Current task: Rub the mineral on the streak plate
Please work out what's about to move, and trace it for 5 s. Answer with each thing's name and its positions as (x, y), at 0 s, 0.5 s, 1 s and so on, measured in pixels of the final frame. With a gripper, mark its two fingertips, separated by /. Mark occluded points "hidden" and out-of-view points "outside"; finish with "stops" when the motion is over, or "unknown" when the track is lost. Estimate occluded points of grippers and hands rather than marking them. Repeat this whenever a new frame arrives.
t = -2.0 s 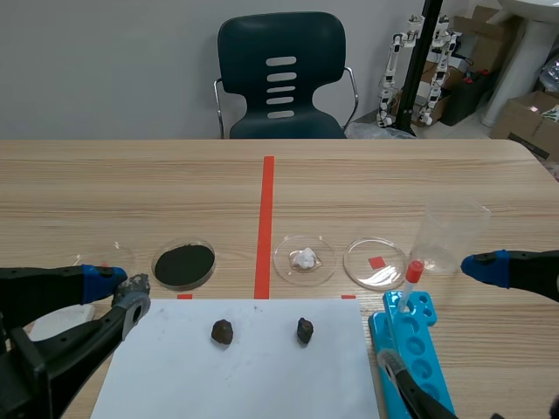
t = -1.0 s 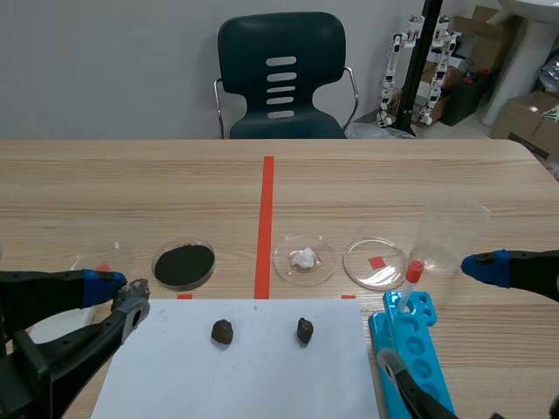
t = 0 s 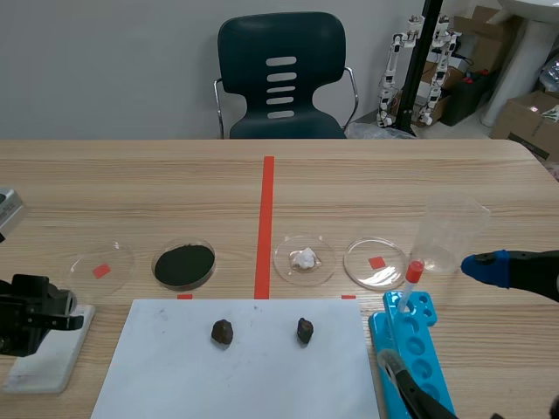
robot's left gripper: (58, 300)/(70, 301) (12, 315)/(25, 313) (5, 301)/(18, 299) (30, 317)/(42, 316) (30, 316)/(42, 315) (42, 317)/(54, 316) (51, 314)/(62, 313) (62, 313)/(73, 311) (63, 313)/(74, 311) (51, 313)/(63, 312) (66, 313)/(77, 312)

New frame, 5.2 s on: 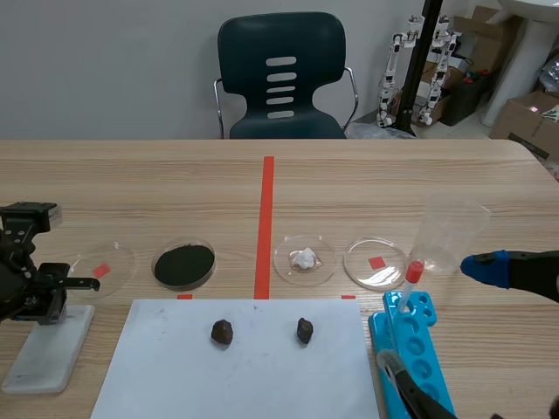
grey mineral sample: hidden hidden hidden hidden hidden hidden hidden hidden (116, 295) (118, 343) (121, 353)
robot's left gripper: (44, 313)/(57, 312) (67, 312)/(78, 310) (52, 313)/(64, 312) (55, 313)/(67, 312) (60, 314)/(72, 313) (17, 316)/(31, 316) (19, 279)/(32, 280) (80, 271)/(91, 273) (109, 289)/(119, 294) (103, 343)/(114, 352) (111, 348)/(121, 358)

